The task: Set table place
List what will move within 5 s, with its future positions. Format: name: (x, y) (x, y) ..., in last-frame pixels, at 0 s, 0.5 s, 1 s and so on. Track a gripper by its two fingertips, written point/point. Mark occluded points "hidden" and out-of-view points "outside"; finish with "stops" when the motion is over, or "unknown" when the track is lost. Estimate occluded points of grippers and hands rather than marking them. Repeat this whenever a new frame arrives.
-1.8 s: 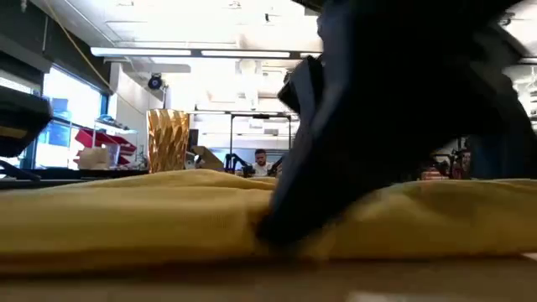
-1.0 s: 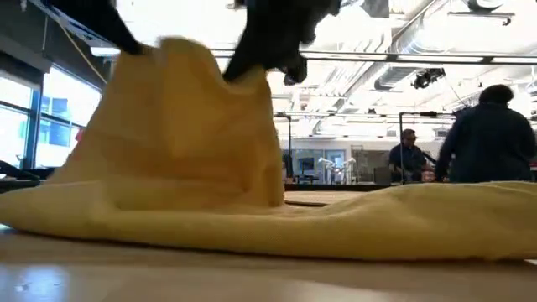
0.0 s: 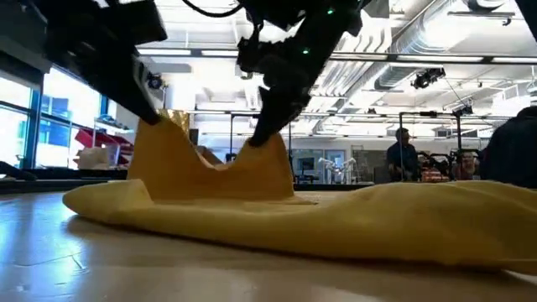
yellow cloth napkin: (302, 211) (305, 213) (298, 209) (296, 207) (295, 204) (293, 201) (289, 196) (290, 198) (289, 202) (279, 191) (291, 198)
left gripper: (152, 125)/(159, 121) (127, 142)/(135, 138) (119, 128)/(128, 124) (124, 123)/(132, 119) (129, 118)/(137, 113) (130, 111)/(137, 107) (112, 99)/(120, 96) (105, 105)/(113, 102) (96, 119)/(105, 116) (65, 106)/(75, 102) (93, 114)/(102, 110)
right gripper: (248, 143)/(256, 147) (278, 175)/(285, 180) (285, 175)/(292, 180) (284, 160)/(291, 164) (282, 145)/(290, 148) (282, 130)/(289, 133) (284, 119)/(293, 122) (279, 121)/(288, 125) (283, 133)/(292, 136) (315, 126)/(326, 130) (311, 124)/(322, 128)

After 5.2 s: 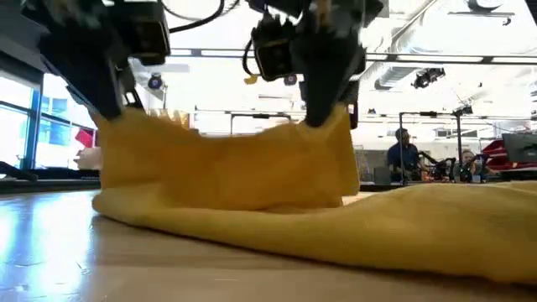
yellow cloth napkin: (298, 202) (309, 210) (320, 217) (331, 225) (331, 225) (330, 223) (326, 216) (326, 214) (325, 205) (313, 196) (309, 201)
left gripper: (110, 119)/(119, 116) (114, 124)/(123, 120) (118, 130)/(126, 125) (122, 135)/(130, 129) (123, 163)/(133, 159) (127, 181)/(139, 177) (146, 159)/(157, 156) (160, 168)/(170, 164) (151, 175)/(160, 170) (126, 141)/(135, 137) (118, 140)/(128, 136)
right gripper: (306, 123)/(316, 128) (308, 122)/(321, 124) (311, 122)/(326, 120) (313, 121)/(331, 117) (321, 166)/(334, 167) (326, 190)/(335, 195) (318, 142)/(324, 146) (311, 136)/(318, 139) (306, 111)/(313, 114) (322, 97)/(329, 101) (323, 129)/(331, 134)

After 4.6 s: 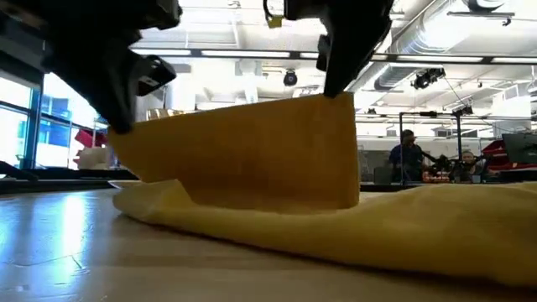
yellow cloth napkin: (310, 195) (309, 203) (307, 211) (305, 215) (310, 201) (316, 194) (324, 205) (329, 207) (331, 208) (320, 214) (275, 238)
left gripper: (121, 134)/(130, 130) (118, 142)/(127, 138) (115, 150)/(124, 146) (113, 154)/(123, 150) (146, 143)/(154, 140) (176, 139)/(183, 135) (168, 163)/(178, 160) (161, 181)/(171, 178) (166, 158)/(175, 154) (160, 167)/(168, 163) (156, 180)/(164, 177)
right gripper: (325, 94)/(332, 98) (322, 137)/(331, 142) (320, 181)/(330, 187) (322, 215)/(332, 221) (311, 186)/(320, 190) (301, 165)/(308, 168) (317, 195)/(325, 199) (323, 192)/(331, 196) (343, 170)/(352, 172) (359, 179)/(376, 182) outside

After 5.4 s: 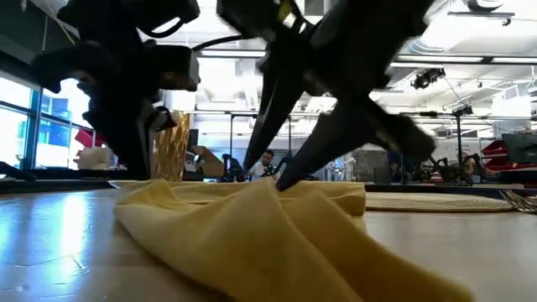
yellow cloth napkin: (275, 238) (275, 238) (176, 237) (162, 235) (147, 233) (153, 237) (154, 239) (153, 238) (151, 237) (153, 229) (154, 222)
left gripper: (142, 184)/(150, 181) (118, 185)/(128, 182) (142, 180)/(149, 177) (145, 156)/(152, 153) (148, 133)/(156, 128) (109, 131)/(118, 127) (108, 143)/(118, 139) (120, 165)/(132, 160) (133, 186)/(146, 182) (138, 167)/(149, 163) (144, 148)/(152, 143)
right gripper: (247, 170)/(279, 190) (262, 197)/(283, 204) (239, 210)/(256, 215) (222, 171)/(237, 169) (204, 132)/(219, 122) (257, 129)/(274, 138) (281, 148)/(296, 158) (288, 171)/(299, 179) (294, 195)/(302, 199) (291, 170)/(300, 175) (288, 146)/(298, 150)

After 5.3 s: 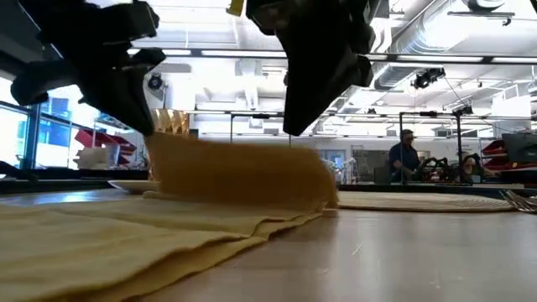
yellow cloth napkin: (155, 218) (134, 216) (134, 216) (134, 216) (137, 214) (150, 200) (131, 214) (123, 232) (122, 242) (120, 234) (116, 215)
left gripper: (148, 136)/(154, 132) (122, 107)/(131, 103) (122, 108)/(131, 104) (123, 108)/(131, 104) (120, 107)/(129, 103) (105, 104)/(113, 100) (21, 141)/(31, 137) outside outside outside outside
right gripper: (286, 132)/(296, 136) (236, 116)/(246, 121) (165, 139)/(186, 151) (169, 131)/(201, 145) (211, 171)/(235, 164) (231, 126)/(241, 122) (197, 161)/(206, 162) (173, 178)/(193, 185) (117, 133)/(147, 148) (44, 77)/(75, 92) (24, 123)/(52, 122)

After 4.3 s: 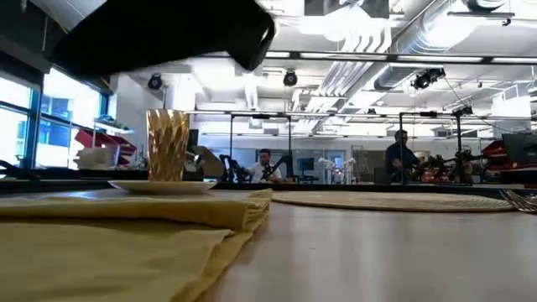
yellow cloth napkin: (122, 242) (118, 223) (114, 203) (123, 189) (149, 194) (152, 201) (151, 202) (189, 203) (208, 203) (196, 202) (68, 199)
left gripper: outside outside outside outside outside outside (92, 136)/(104, 133) (133, 131)/(141, 128) (211, 154)/(217, 148) (237, 192)/(249, 189) outside
right gripper: (52, 59)/(84, 80) (32, 104)/(61, 110) (12, 150)/(38, 141) (131, 147)/(146, 139) (211, 166)/(221, 160) (251, 177)/(280, 175) (247, 182)/(269, 184) (273, 141)/(284, 143) (343, 59)/(350, 58) outside outside

